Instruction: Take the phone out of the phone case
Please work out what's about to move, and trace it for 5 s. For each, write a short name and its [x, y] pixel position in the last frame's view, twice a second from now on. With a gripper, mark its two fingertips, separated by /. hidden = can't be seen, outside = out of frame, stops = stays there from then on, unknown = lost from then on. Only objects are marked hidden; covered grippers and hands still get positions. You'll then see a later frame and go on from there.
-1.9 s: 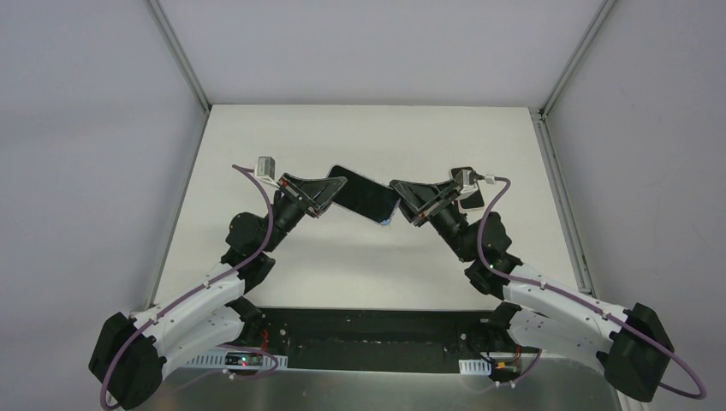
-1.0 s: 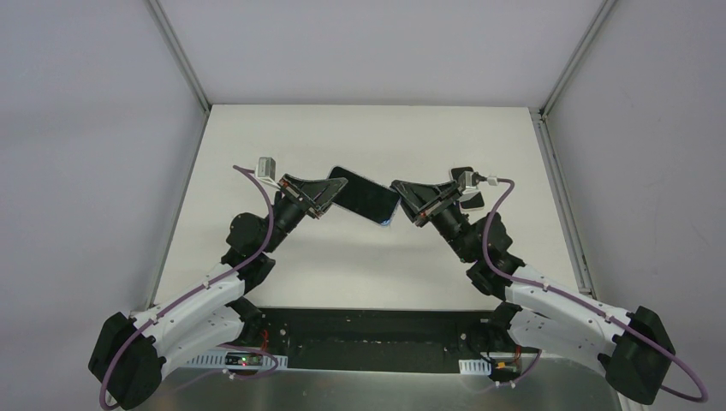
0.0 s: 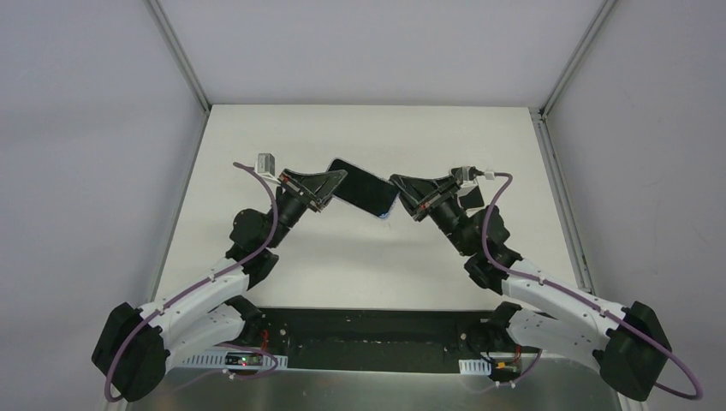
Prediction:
blue phone with black screen: [363, 188] [364, 180] [364, 171] [366, 175] [368, 183] [370, 190] [369, 188] [365, 179] [367, 171] [370, 162] [371, 163]
clear phone case: [363, 188] [364, 180] [364, 171] [366, 175] [368, 183] [370, 190] [369, 188] [365, 179] [367, 171] [370, 162] [371, 163]
robot's left gripper: [348, 174]/[347, 173] [351, 156]/[350, 156] [352, 152]/[351, 152] [350, 156]/[350, 155] [355, 168]/[354, 168] [355, 171]/[355, 170] [354, 168]/[353, 168] [350, 162]/[350, 162] [353, 154]/[353, 154] [358, 144]/[357, 144] [358, 144]/[357, 143]
robot's right gripper: [391, 176]/[390, 178] [394, 161]/[392, 162] [395, 155]/[393, 157] [399, 163]/[396, 165] [407, 181]/[401, 190] [398, 187]/[397, 194] [399, 184]/[398, 187] [396, 172]/[393, 174] [397, 163]/[394, 165] [401, 156]/[398, 158] [401, 157]/[397, 158]

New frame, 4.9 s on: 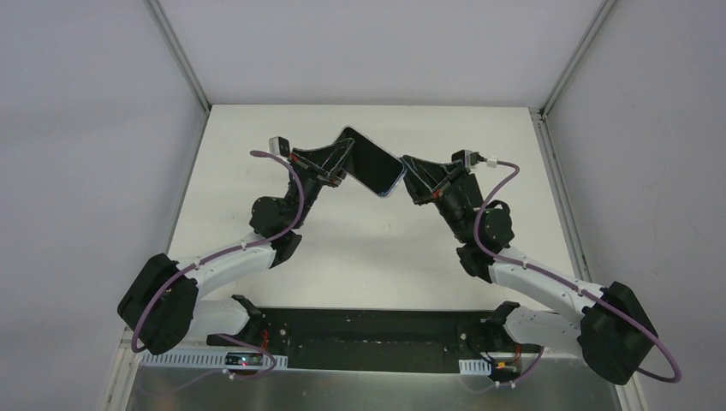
blue phone with black screen: [370, 161] [379, 176] [380, 190] [364, 203] [358, 206] [364, 199] [366, 195] stops
clear phone case: [370, 161] [379, 176] [380, 190] [364, 203] [358, 206] [364, 199] [366, 195] stops
robot's left gripper: [358, 144]/[357, 143] [362, 149]/[361, 148] [372, 165]/[371, 164] [350, 179]/[350, 178] [348, 184]/[349, 183] [353, 176]/[353, 175] [354, 172]/[354, 172] [354, 172]/[355, 172] [356, 174]/[357, 173] stops
robot's right gripper: [401, 157]/[397, 158] [405, 166]/[400, 168] [422, 170]/[405, 181] [451, 173]/[455, 185] [414, 215]/[425, 232] [392, 225]/[400, 235] [385, 224]/[390, 233] [383, 225]/[388, 233] [384, 224]/[388, 231] [384, 223]/[388, 230] [385, 218]/[388, 225]

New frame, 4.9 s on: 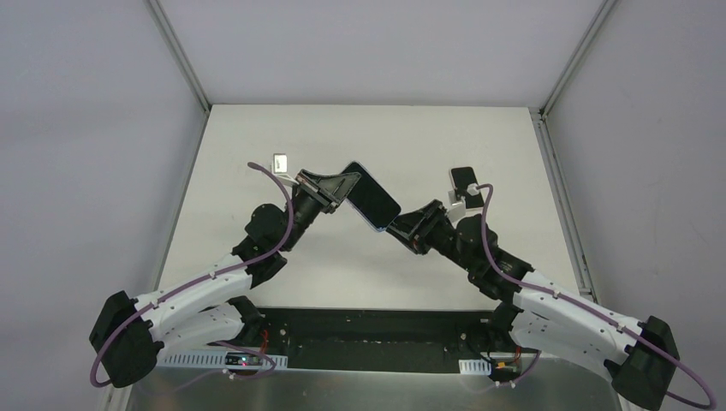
blue phone with black screen: [371, 196] [375, 197] [378, 198] [378, 198] [379, 200] [380, 201] [379, 204] [387, 208] [395, 213] [401, 217] [401, 221]
clear phone case: [371, 196] [375, 197] [378, 198] [378, 200] [379, 201] [380, 202] [379, 205] [387, 209] [395, 214] [401, 218] [401, 222]
robot's left gripper: [360, 175]/[360, 174] [361, 177]/[361, 176] [367, 176]/[367, 175] [367, 178]/[367, 177] [369, 178]/[369, 177] [371, 180]/[371, 179] [368, 192]/[369, 187] [345, 194]/[350, 188] [299, 195]/[329, 187] [301, 211]/[336, 216] [314, 214]/[348, 220]
robot's right gripper: [385, 219]/[388, 226] [386, 217]/[386, 222] [386, 214]/[386, 216] [383, 216]/[383, 219] [384, 217]/[384, 219] [386, 219]/[386, 220] [387, 221]/[387, 222] [400, 217]/[399, 218] [413, 224]/[413, 225] [408, 229]/[409, 230] [405, 232]/[406, 234]

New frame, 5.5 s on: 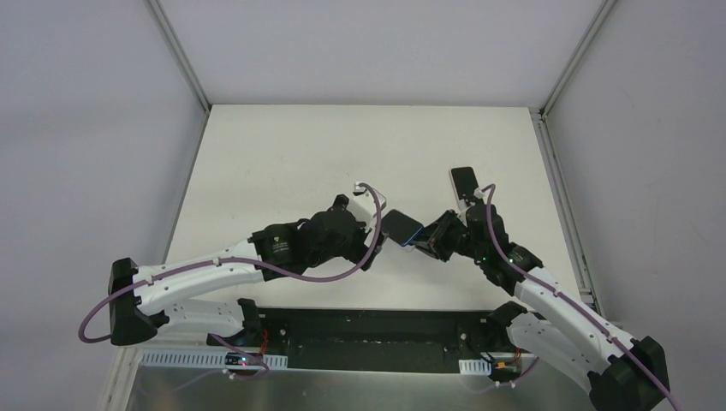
robot's left gripper: [360, 226]/[383, 247] [388, 233]/[399, 256] [398, 230]/[407, 248] [401, 231]/[408, 243] [399, 228]/[407, 240] [404, 231]/[407, 237] [404, 229]/[409, 238] [406, 233]/[406, 233] [402, 227]/[402, 227] stops

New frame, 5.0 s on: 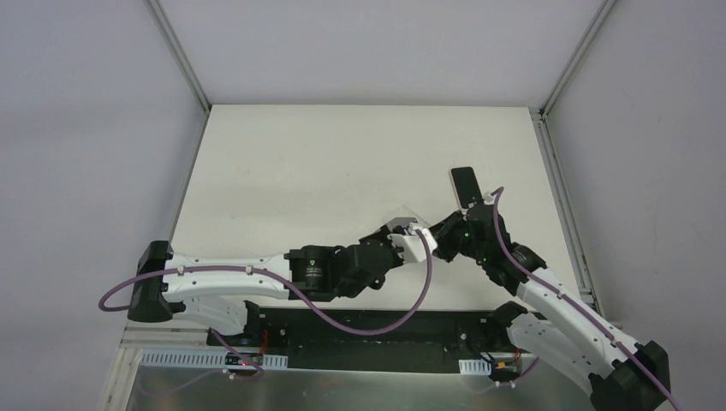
blue phone with black screen: [398, 230] [356, 215] [350, 225] [350, 225] [351, 227] [349, 227] [347, 224] [370, 219] [378, 218] [387, 217] [392, 217]
clear phone case: [414, 224] [428, 211] [415, 179] [409, 160] stops
robot's left gripper: [398, 230]/[398, 230] [357, 217]/[357, 217] [351, 229]/[351, 229] [349, 230]/[349, 230] [350, 232]/[350, 232] [350, 232]/[350, 232] [347, 229]/[347, 229] [371, 232]/[371, 232] [384, 236]/[384, 236] stops
robot's right gripper: [413, 236]/[414, 238] [431, 225]/[432, 227] [414, 186]/[415, 188] [407, 157]/[407, 159] [405, 160]/[406, 172] [409, 166]/[416, 194] [405, 193]/[417, 220] [400, 206]/[408, 233] [396, 211]/[400, 230] [394, 213]/[395, 221] [393, 216]/[393, 220]

